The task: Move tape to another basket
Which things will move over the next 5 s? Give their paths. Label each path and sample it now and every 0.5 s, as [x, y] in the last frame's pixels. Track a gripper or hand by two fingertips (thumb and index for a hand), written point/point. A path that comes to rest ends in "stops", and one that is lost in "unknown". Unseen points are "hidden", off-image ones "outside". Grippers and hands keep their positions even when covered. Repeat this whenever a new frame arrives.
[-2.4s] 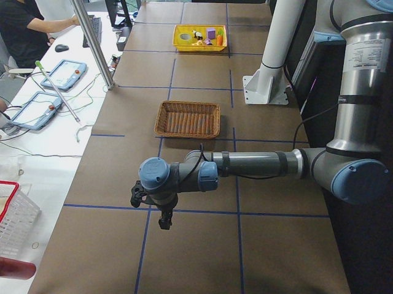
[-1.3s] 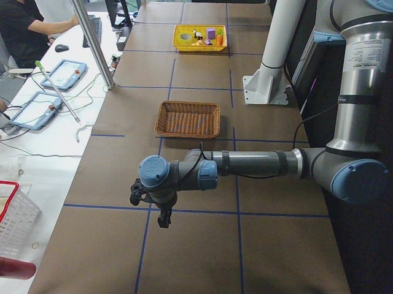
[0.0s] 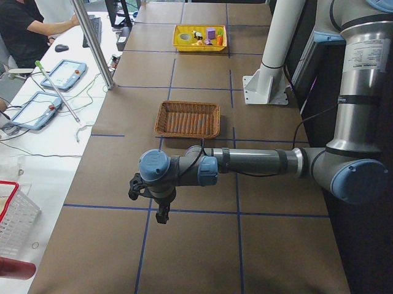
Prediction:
yellow tape roll: [185, 39] [185, 39] [185, 39] [185, 39] [184, 38] [181, 36] [179, 33] [175, 33] [172, 34] [178, 34] [185, 33]
robot's left gripper: [167, 218]/[172, 196] [166, 217]/[172, 195] [166, 217]/[172, 195] [166, 217]/[172, 194] [166, 217]/[172, 194] [166, 216]/[172, 193] [165, 214]/[171, 192] [162, 206]/[168, 184] [153, 180]/[159, 159] [156, 144]/[159, 125] [167, 100]/[164, 81]
robot's right gripper: [187, 4]/outside [181, 19]/[182, 14] [182, 33]/[183, 28] [183, 39]/[184, 33] [184, 40]/[185, 35] [184, 39]/[185, 37] [180, 31]/[180, 30] [176, 26]/[176, 25] [173, 34]/[174, 34] [176, 40]/[177, 42] [183, 39]/[184, 41]

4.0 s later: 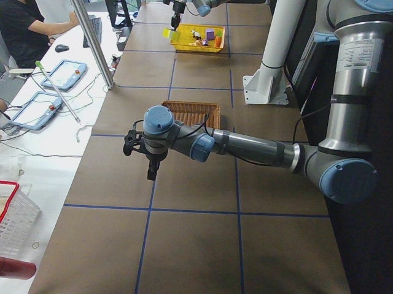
yellow tape roll: [171, 34] [179, 34] [186, 33] [194, 33] [205, 33] [212, 31] [216, 31] stops
robot's left gripper: [153, 178]/[158, 157] [157, 141]/[159, 123] [168, 98]/[165, 79] [184, 67]/[177, 50] [199, 50]/[191, 34] [200, 40]/[192, 24] [203, 38]/[194, 22] [207, 36]/[199, 20] [211, 34]/[201, 19] stops
robot's right gripper: [173, 35]/[174, 35] [177, 40]/[178, 42] [184, 39]/[185, 41] [196, 39]/[198, 41] [208, 40]/[209, 42] [215, 37]/[216, 40] [218, 38]/[219, 40] [216, 38]/[217, 40] [217, 38]/[217, 41] [219, 39]/[220, 42] [220, 38]/[221, 41]

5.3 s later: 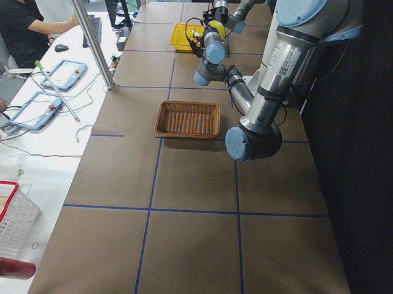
yellow tape roll: [216, 31] [215, 30] [211, 33] [203, 39] [193, 56] [183, 74] [179, 91] [180, 108] [181, 113] [183, 116] [185, 119]
hand on the left: [52, 40]/[55, 40] [52, 40]/[55, 40] [50, 41]/[53, 42] [46, 43]/[50, 46] [43, 50]/[46, 53] [40, 57]/[43, 60] [38, 61]/[41, 64] stops
hand on the right: [78, 21]/[80, 16] [60, 19]/[63, 16] [61, 17]/[65, 15] [77, 16]/[81, 14] outside outside outside outside outside outside outside
robot's left gripper: [210, 28]/[206, 22] [209, 27]/[207, 23] [204, 27]/[202, 24] [196, 35]/[194, 32] [190, 50]/[189, 46] [183, 67]/[183, 63] [178, 84]/[178, 81] [180, 101]/[181, 98] [183, 111]/[184, 108] [187, 108]/[188, 104] [188, 117]/[192, 104]
robot's right gripper: [220, 34]/[222, 42] [219, 30]/[223, 43] [217, 29]/[221, 42] [207, 27]/[210, 39] [190, 30]/[192, 36] [178, 30]/[179, 30] [177, 25]/[176, 19] [179, 8]/[176, 1] [180, 1]/outside stops

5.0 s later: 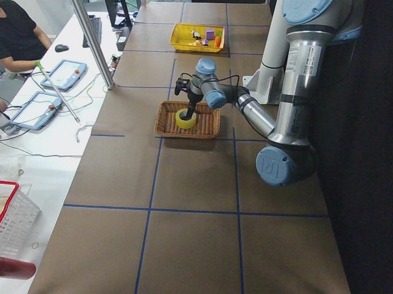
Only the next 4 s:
robot's left gripper: [188, 117]/[191, 104] [176, 131]/[183, 119] [167, 157]/[175, 143] [165, 209]/[173, 189] [170, 221]/[175, 198] stops
robot's right gripper: outside outside outside outside outside [188, 3]/outside [190, 1]/outside stops

